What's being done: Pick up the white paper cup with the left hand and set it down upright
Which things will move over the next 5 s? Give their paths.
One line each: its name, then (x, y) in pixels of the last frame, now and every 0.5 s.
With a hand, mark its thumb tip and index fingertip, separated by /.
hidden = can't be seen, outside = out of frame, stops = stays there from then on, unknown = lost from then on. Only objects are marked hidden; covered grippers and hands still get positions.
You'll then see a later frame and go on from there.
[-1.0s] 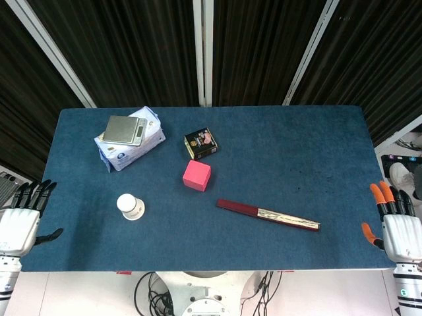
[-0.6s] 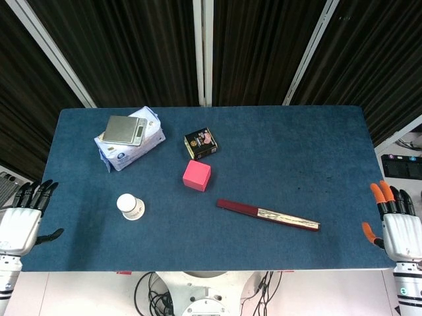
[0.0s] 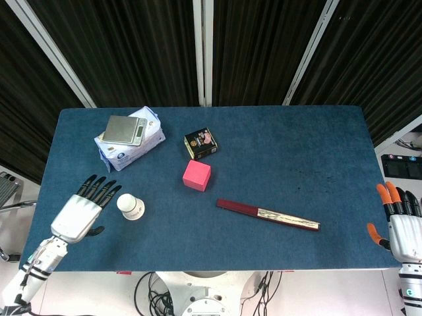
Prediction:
white paper cup: (131, 207) (131, 207) (131, 207) (131, 205) (150, 205) (148, 198) (143, 195) (142, 192) (143, 192) (146, 192) (146, 188)
left robot hand: (104, 228)/(121, 186) (136, 215)/(155, 187) (135, 214)/(148, 195) (135, 213)/(146, 198) (145, 217)/(155, 193) (149, 211)/(153, 187) (144, 211)/(149, 183) (143, 212)/(151, 178) (147, 210)/(157, 177) (152, 205)/(159, 177) (151, 199)/(153, 173)

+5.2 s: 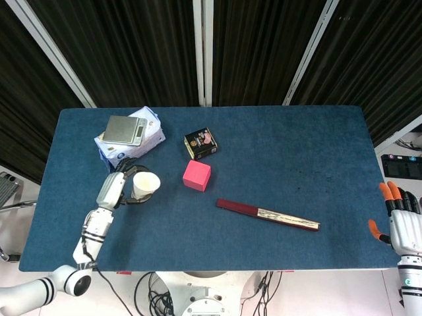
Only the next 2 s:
white paper cup: (144, 185) (130, 196) (130, 198) (123, 201) (123, 201)
left robot hand: (149, 197)/(149, 171) (135, 206)/(134, 181) (136, 212)/(132, 178) (130, 210)/(125, 174) (109, 203)/(99, 161)
right robot hand: (371, 221)/(381, 184) (369, 222)/(378, 184) (370, 222)/(380, 185) (372, 221)/(383, 184) (378, 219)/(390, 182)

